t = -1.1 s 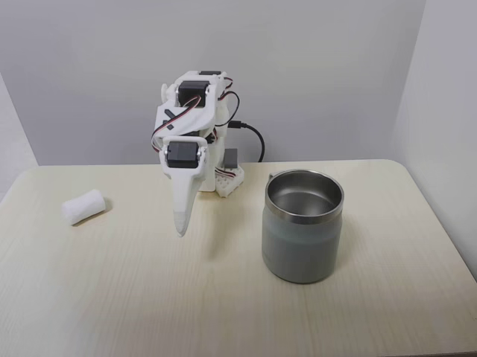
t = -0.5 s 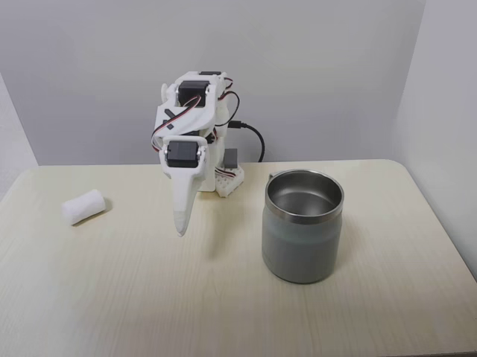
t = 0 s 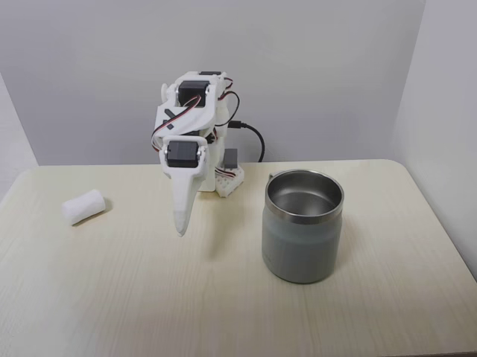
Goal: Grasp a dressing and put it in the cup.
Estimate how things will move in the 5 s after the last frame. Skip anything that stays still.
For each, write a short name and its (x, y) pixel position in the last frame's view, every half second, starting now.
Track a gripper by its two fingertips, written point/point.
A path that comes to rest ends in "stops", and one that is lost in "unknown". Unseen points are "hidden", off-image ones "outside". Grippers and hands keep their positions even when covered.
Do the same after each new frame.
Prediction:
white gauze roll: (83, 208) (83, 208) (83, 208) (83, 208) (83, 208) (83, 208) (83, 208) (83, 205) (83, 202) (66, 163) (62, 124)
white robot gripper: (181, 233)/(180, 237) (173, 170)/(172, 172) (157, 133)/(155, 134) (129, 135)/(126, 135) (102, 141)/(99, 140) (78, 165)/(75, 165) (86, 193)/(70, 201) (87, 196)/(78, 208) (87, 199)/(86, 215) (75, 164)/(68, 177) (72, 129)/(60, 142)

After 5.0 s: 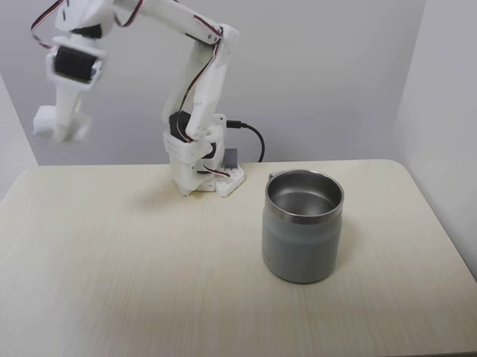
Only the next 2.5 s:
white gauze roll: (62, 124) (156, 133) (251, 142) (301, 165) (305, 198) (307, 223)
white robot gripper: (72, 129)/(60, 142) (158, 138)/(164, 147) (244, 147)/(268, 153) (291, 167)/(320, 170) (293, 183)/(327, 187) (293, 185)/(335, 190)

